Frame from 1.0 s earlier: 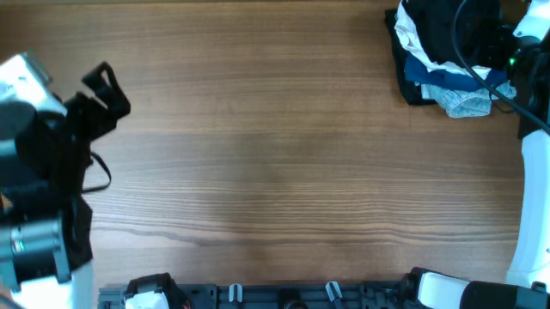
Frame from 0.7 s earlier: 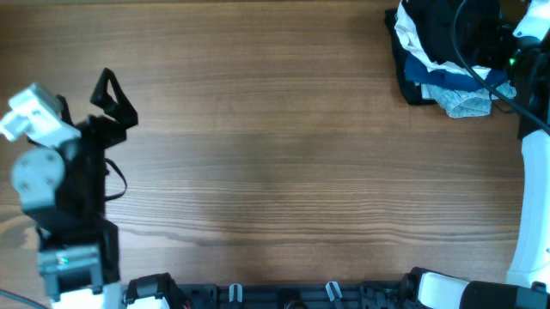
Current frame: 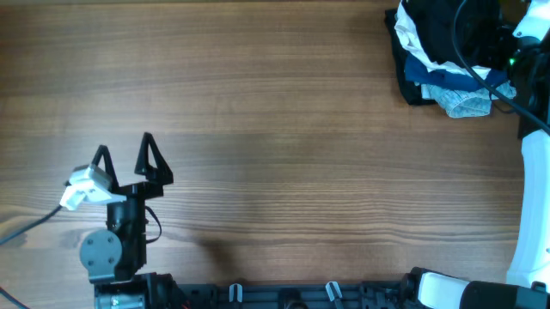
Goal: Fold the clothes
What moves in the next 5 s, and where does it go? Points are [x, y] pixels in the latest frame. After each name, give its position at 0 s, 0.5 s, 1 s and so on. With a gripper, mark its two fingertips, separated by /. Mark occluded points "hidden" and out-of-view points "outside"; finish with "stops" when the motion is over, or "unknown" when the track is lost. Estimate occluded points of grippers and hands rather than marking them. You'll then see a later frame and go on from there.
robot's left gripper: [106, 146]/[147, 135] [114, 155]/[155, 145] [120, 161]/[159, 152] [127, 164]/[165, 155] [134, 169]/[171, 159] stops
robot's right gripper: [469, 20]/[522, 29] [469, 20]/[522, 29] [469, 20]/[522, 29] [469, 20]/[522, 29] [469, 20]/[522, 29] [469, 20]/[522, 29] [460, 29]/[513, 37] [414, 73]/[479, 56] [387, 151]/[441, 135] [374, 163]/[422, 148] [370, 167]/[415, 153]

